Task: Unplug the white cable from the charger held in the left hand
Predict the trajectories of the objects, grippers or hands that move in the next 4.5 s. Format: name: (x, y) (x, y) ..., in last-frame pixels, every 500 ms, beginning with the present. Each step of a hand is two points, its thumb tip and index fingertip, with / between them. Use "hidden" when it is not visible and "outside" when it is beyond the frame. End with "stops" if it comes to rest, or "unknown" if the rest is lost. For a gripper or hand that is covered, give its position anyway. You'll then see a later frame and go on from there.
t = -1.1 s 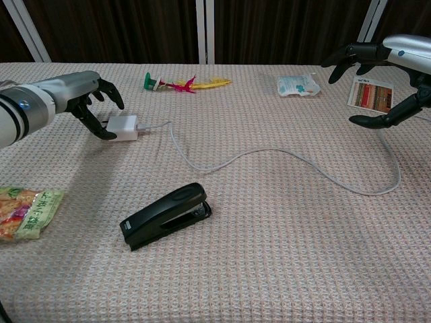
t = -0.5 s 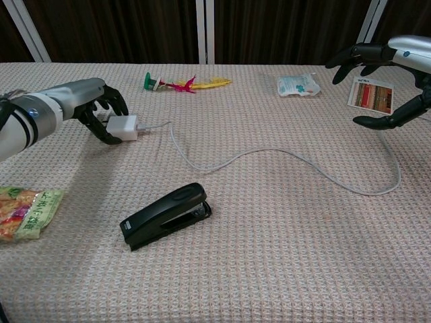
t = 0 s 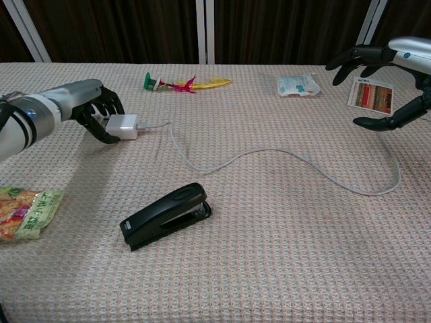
white charger: (122, 127) (139, 108) (172, 85) (190, 84) (196, 78) (196, 78) (178, 90) (152, 110) (145, 122) (145, 122)
white cable: (302, 157) (303, 156) (306, 154) (310, 153) (311, 152) (313, 151) (318, 151) (327, 155) (329, 164) (327, 168)
left robot hand: (120, 139)/(124, 114) (137, 122)/(140, 96) (170, 101)/(174, 71) (188, 100)/(191, 69) (193, 93)/(196, 64) (193, 94)/(196, 64) (175, 105)/(179, 76) (147, 122)/(153, 94) (94, 113)/(105, 78) (30, 85)/(43, 43)
right robot hand: (353, 121)/(325, 69) (325, 108)/(302, 70) (246, 81)/(240, 62) (218, 81)/(219, 68) (216, 80)/(219, 71) (216, 79)/(219, 70) (234, 78)/(237, 69) (263, 91)/(262, 75) (302, 90)/(300, 55) (353, 55)/(357, 8)

